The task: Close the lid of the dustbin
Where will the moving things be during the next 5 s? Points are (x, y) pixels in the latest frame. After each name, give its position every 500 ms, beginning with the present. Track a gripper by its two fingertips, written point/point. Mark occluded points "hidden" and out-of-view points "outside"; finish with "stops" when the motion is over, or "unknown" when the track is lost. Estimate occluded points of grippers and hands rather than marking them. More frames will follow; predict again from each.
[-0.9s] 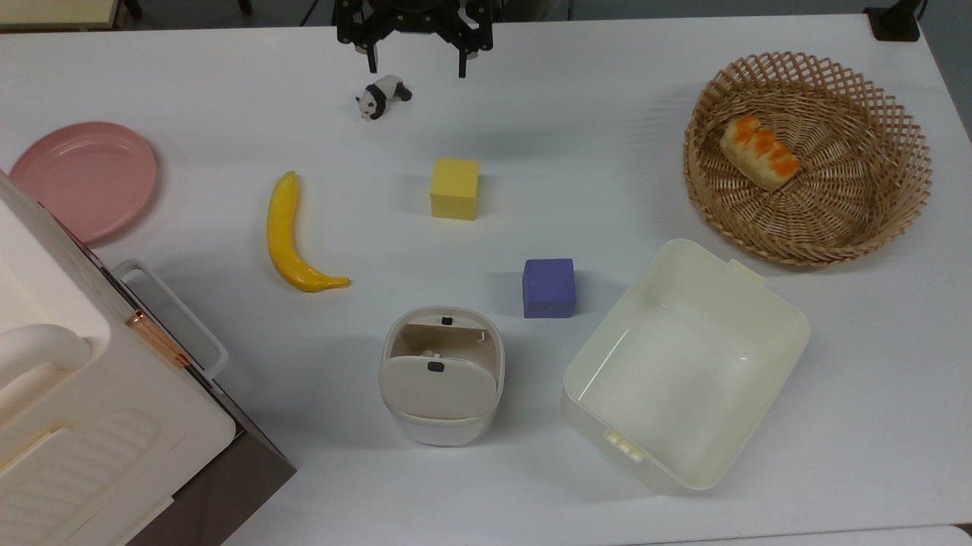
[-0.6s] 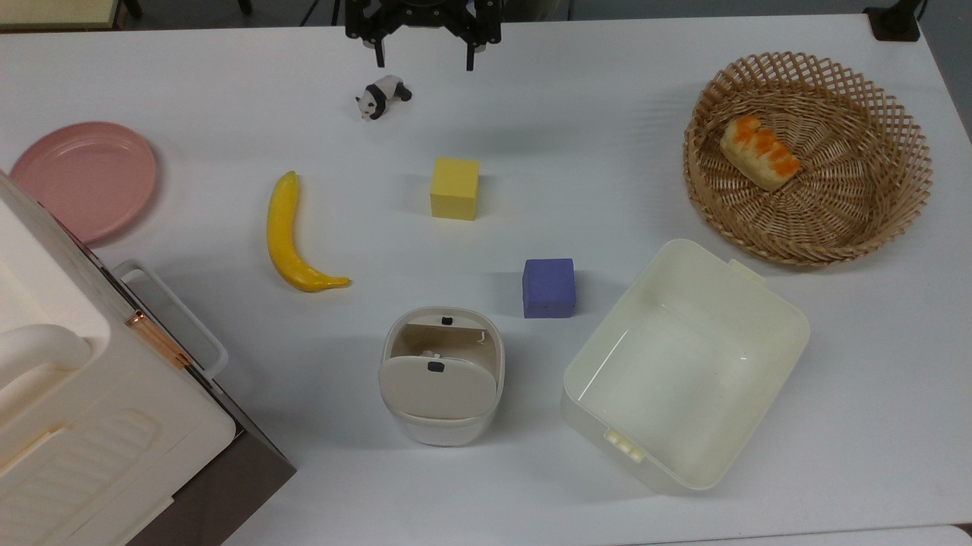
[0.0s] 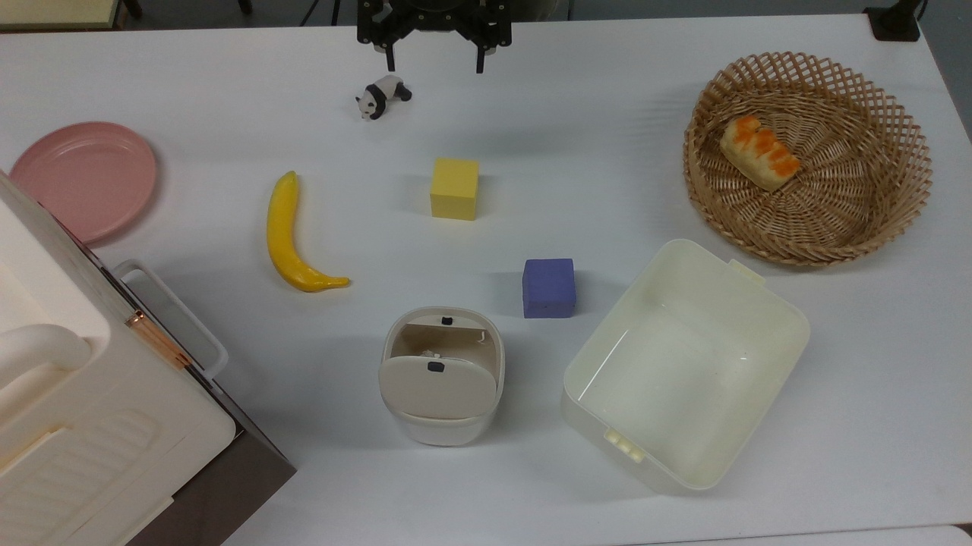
gripper: (398, 68)/(478, 70) (412, 74)/(464, 76) (426, 77)/(450, 78) (427, 78)/(448, 78) (419, 121)/(439, 120) (433, 189)/(447, 188) (468, 258)/(469, 258) (468, 346)/(470, 346) (442, 374)/(444, 374) (435, 378)/(438, 378) (429, 374)/(431, 374)

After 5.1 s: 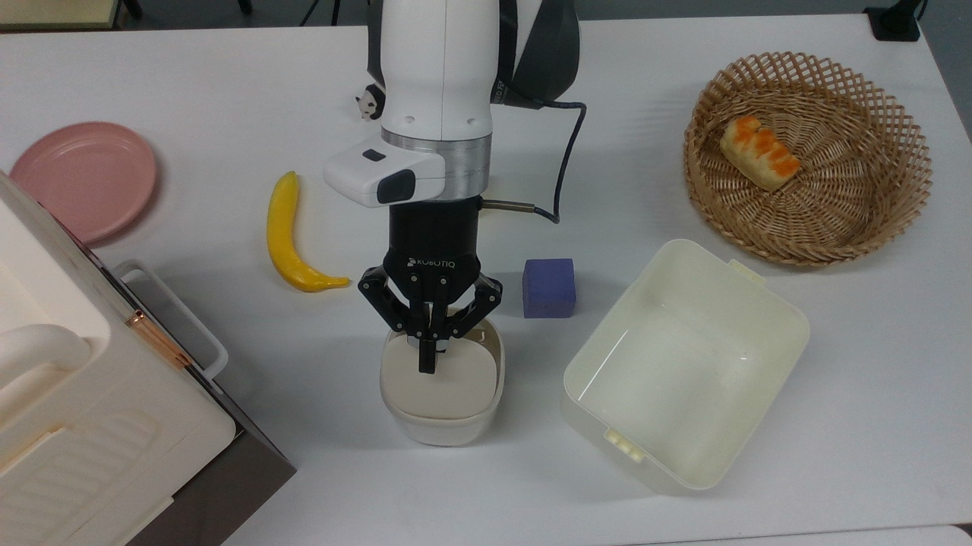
gripper: (427, 370)/(429, 370) (428, 363)/(429, 363) (431, 358)/(432, 358) (433, 359)/(434, 359) (433, 359)/(434, 359) (445, 355)/(446, 355) (439, 330)/(442, 331) (427, 243)/(430, 243) (447, 141)/(458, 141) (368, 83)/(430, 86) (358, 74)/(439, 78)

